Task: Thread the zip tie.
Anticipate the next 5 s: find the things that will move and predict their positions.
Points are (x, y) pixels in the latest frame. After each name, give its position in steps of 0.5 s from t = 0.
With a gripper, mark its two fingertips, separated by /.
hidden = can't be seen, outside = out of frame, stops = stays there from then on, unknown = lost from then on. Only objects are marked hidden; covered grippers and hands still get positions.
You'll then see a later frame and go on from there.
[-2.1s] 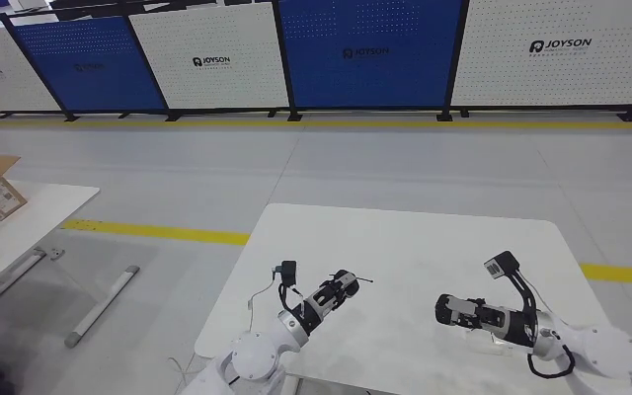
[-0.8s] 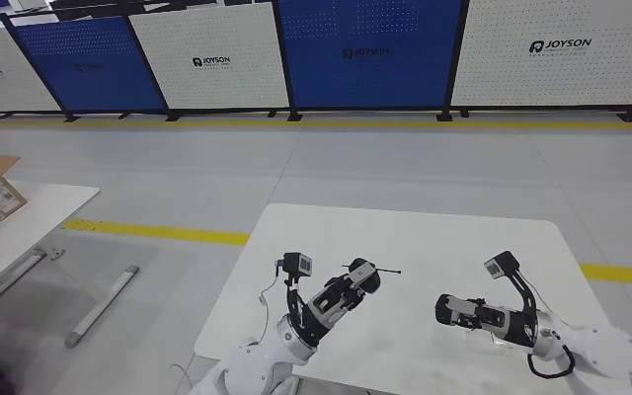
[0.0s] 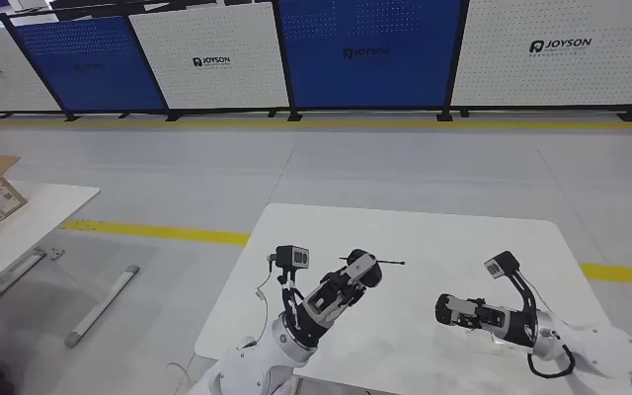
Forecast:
black zip tie: (372, 261) (378, 271) (374, 282) (366, 277) (370, 282) (368, 282) stops
robot's left gripper: (375, 254)/(375, 254) (383, 264)/(383, 264) (380, 277)/(380, 276) (371, 272)/(371, 272) (375, 278)/(376, 278) (373, 278)/(373, 278) stops
robot's right gripper: (448, 301)/(434, 308) (448, 301)/(434, 308) (448, 301)/(434, 308) (448, 301)/(434, 308) (448, 301)/(434, 308) (448, 301)/(434, 308) (448, 301)/(434, 308) (465, 310)/(466, 314) (459, 309)/(471, 317) (454, 303)/(488, 317) (452, 302)/(487, 318)

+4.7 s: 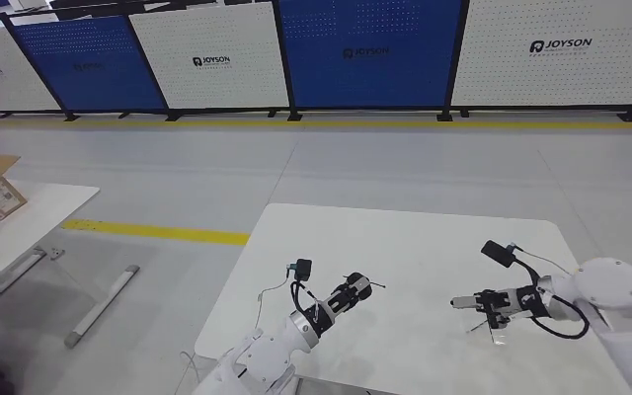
robot's right gripper: (452, 302)/(487, 318) (456, 294)/(495, 313) (456, 300)/(505, 319) (454, 300)/(502, 316) (459, 306)/(510, 316) (457, 307)/(507, 314) (460, 307)/(509, 316) (472, 311)/(502, 319) (478, 313)/(505, 322) (477, 314)/(497, 320) (480, 316)/(490, 319)

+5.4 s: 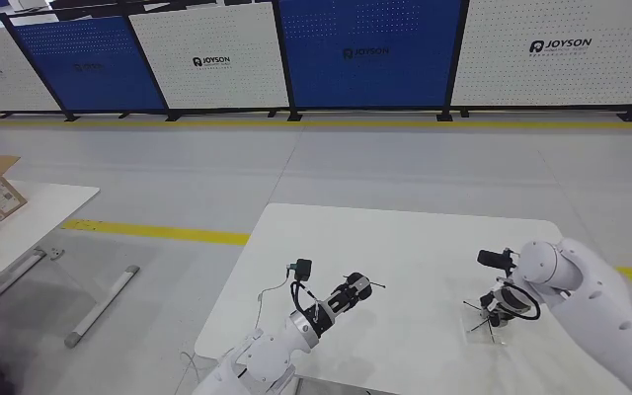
black zip tie: (364, 280) (364, 280) (364, 280) (364, 280) (364, 280) (364, 280) (364, 280) (367, 282) (371, 285) (377, 289) (377, 287)
black zip tie: (489, 321) (487, 315) (486, 310) (485, 304) (481, 287) (480, 282) (469, 283) (462, 281) (463, 279) (463, 279) (455, 278)
robot's left gripper: (370, 277)/(370, 277) (370, 277)/(370, 277) (370, 277)/(370, 277) (370, 277)/(370, 277) (370, 277)/(370, 277) (370, 277)/(370, 277) (370, 277)/(370, 277) (370, 277)/(370, 277) (378, 282)/(378, 282) (383, 285)/(383, 285) (382, 284)/(383, 284)
robot's right gripper: (479, 316)/(489, 319) (483, 317)/(483, 317) (482, 309)/(483, 309) (483, 302)/(483, 302) (477, 281)/(477, 282) (480, 279)/(480, 279) (470, 278)/(471, 278) (463, 274)/(463, 275) (463, 274)/(463, 275) (463, 274)/(463, 275) (455, 274)/(455, 274)

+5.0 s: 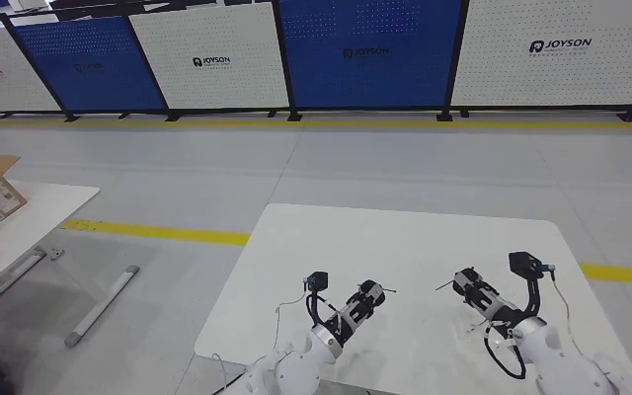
black zip tie: (455, 278) (449, 283) (450, 287) (454, 291) (458, 294) (452, 292) (445, 289) (438, 286) (429, 288) stops
robot's right gripper: (455, 274)/(455, 274) (447, 279)/(448, 279) (467, 271)/(468, 271) (465, 286)/(465, 286) (459, 288)/(459, 288) (447, 280)/(447, 280) (440, 285)/(441, 285) (439, 281)/(439, 281) (429, 283)/(429, 283) (426, 282)/(426, 282) (424, 283)/(424, 283)

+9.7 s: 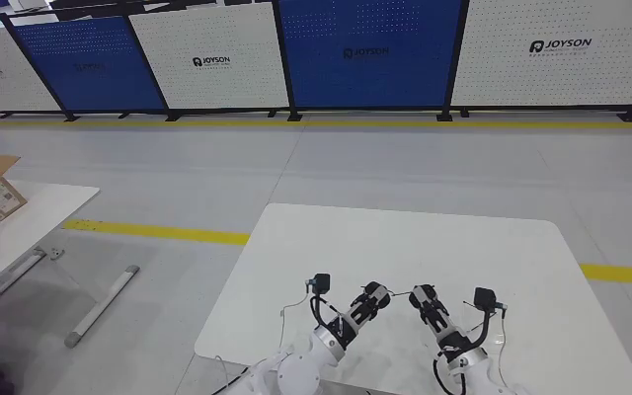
robot's left gripper: (387, 285)/(387, 285) (390, 287)/(390, 287) (388, 286)/(388, 286) (387, 284)/(387, 284) (389, 286)/(389, 286) (383, 289)/(395, 285) (390, 288)/(396, 287) (394, 288)/(394, 288) (396, 291)/(397, 291) (398, 292)/(399, 292) (394, 290)/(394, 289)

